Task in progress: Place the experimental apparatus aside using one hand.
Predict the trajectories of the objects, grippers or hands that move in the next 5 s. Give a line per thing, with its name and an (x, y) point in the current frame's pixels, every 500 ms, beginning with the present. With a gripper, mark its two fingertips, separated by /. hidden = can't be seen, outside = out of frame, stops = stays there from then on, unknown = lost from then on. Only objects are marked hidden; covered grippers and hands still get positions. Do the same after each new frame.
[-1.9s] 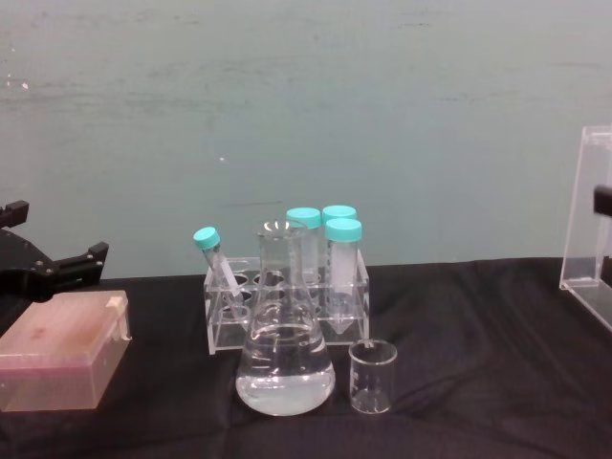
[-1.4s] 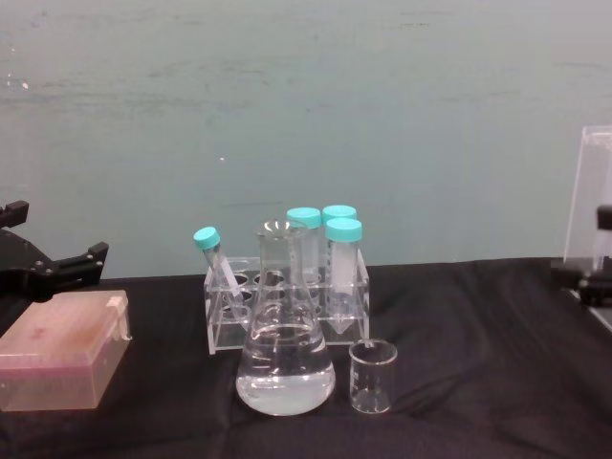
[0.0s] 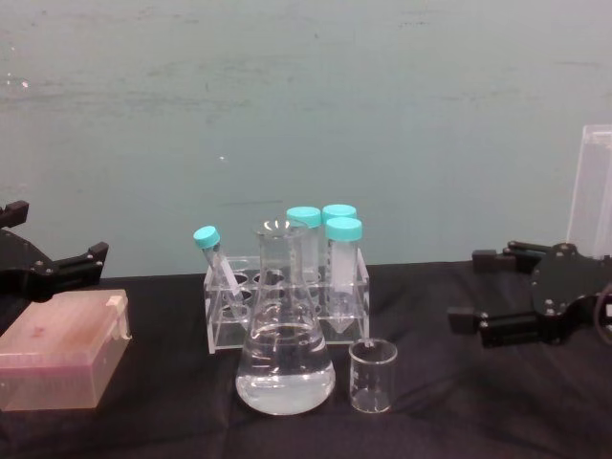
robot's right gripper: (451, 316)/(475, 260) (427, 328)/(446, 273) (404, 349)/(419, 291) (387, 358)/(402, 300) (375, 367)/(390, 311) (370, 378)/(385, 321) (365, 385)/(380, 328) (361, 385)/(376, 329) (355, 388)/(370, 332) stops

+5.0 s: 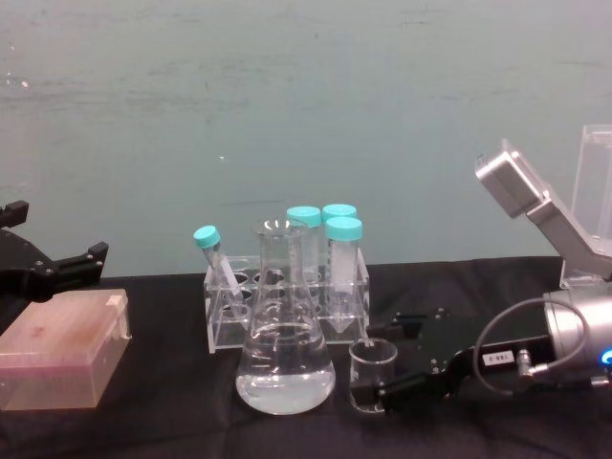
small glass beaker: (372, 376) (372, 374) (371, 369) (372, 366) (378, 348) (396, 316) (431, 283) (470, 258) (487, 241) (493, 232) (503, 239)
robot's right gripper: (354, 388)/(370, 332) (355, 376)/(365, 342) (357, 372)/(365, 346) (357, 370)/(364, 344) (362, 352)/(373, 327) (378, 316)/(393, 294) (415, 278)/(435, 258) (453, 259)/(478, 242) (473, 230)/(500, 218) (473, 226)/(502, 217) (484, 233)/(514, 226)

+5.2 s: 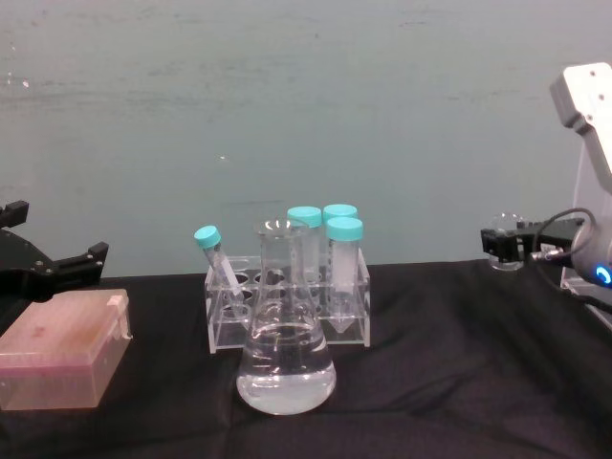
small glass beaker: (508, 242) (517, 250) (525, 258) (529, 262) (530, 263) (529, 264) (528, 271) (526, 280) stops
robot's right gripper: (490, 237)/(519, 229) (506, 247)/(537, 239) (512, 255)/(542, 247) (512, 259)/(542, 251) (512, 258)/(542, 250) (512, 258)/(542, 250) (505, 260)/(549, 249) (496, 263)/(560, 246) (496, 263)/(559, 245) (483, 246)/(546, 222) (465, 242)/(525, 211)

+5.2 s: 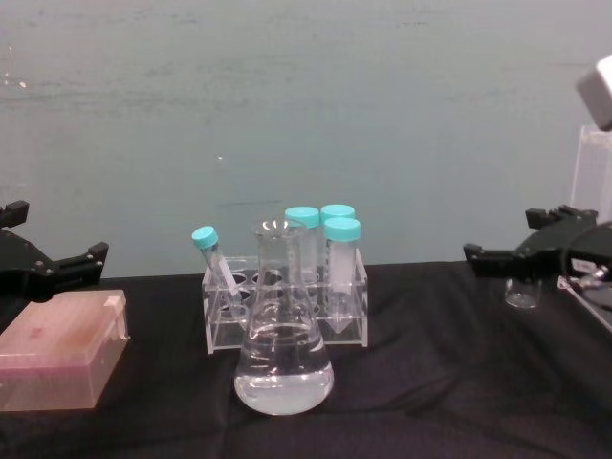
robot's right gripper: (471, 253)/(531, 217) (456, 281)/(507, 238) (414, 280)/(454, 230) (368, 272)/(403, 223) (328, 277)/(361, 230) (299, 280)/(332, 233) (276, 284)/(309, 236) (253, 278)/(288, 231) (245, 277)/(281, 231) stops

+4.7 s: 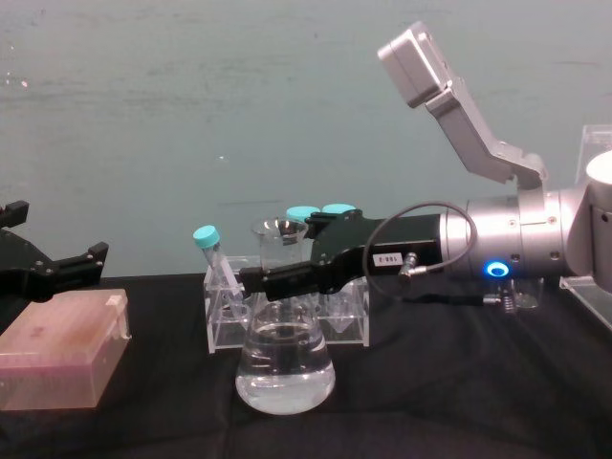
conical glass flask with clear liquid: (284, 325) (284, 325) (287, 321) (296, 311) (305, 301) (324, 292) (384, 287) (443, 281) (478, 277) (514, 273) (549, 270)
robot's right gripper: (245, 277)/(282, 231) (250, 269)/(275, 238) (254, 264)/(272, 242) (256, 264)/(274, 242) (260, 247)/(279, 225) (285, 228)/(305, 207) (331, 217)/(352, 198) (408, 206)/(432, 190) (461, 187)/(488, 172) (502, 194)/(531, 181) (523, 199)/(552, 187)

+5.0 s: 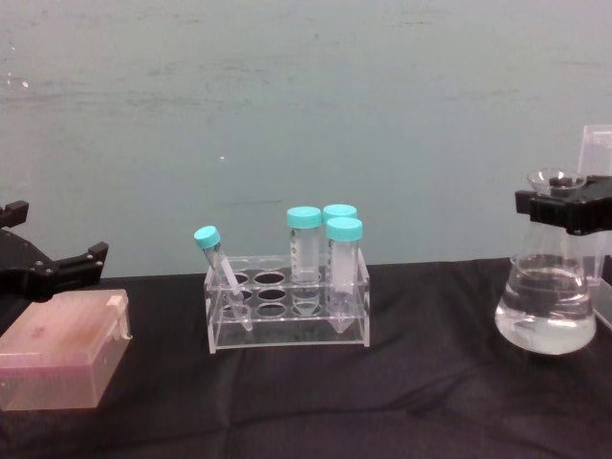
robot's right gripper: (523, 199)/(552, 187) (529, 199)/(557, 188) (532, 202)/(560, 191) (532, 204)/(560, 193) (533, 206)/(561, 196) (527, 209)/(555, 200) (524, 213)/(552, 204) (524, 213)/(552, 204) (524, 213)/(552, 204) (513, 217)/(563, 201) (509, 219)/(569, 199)

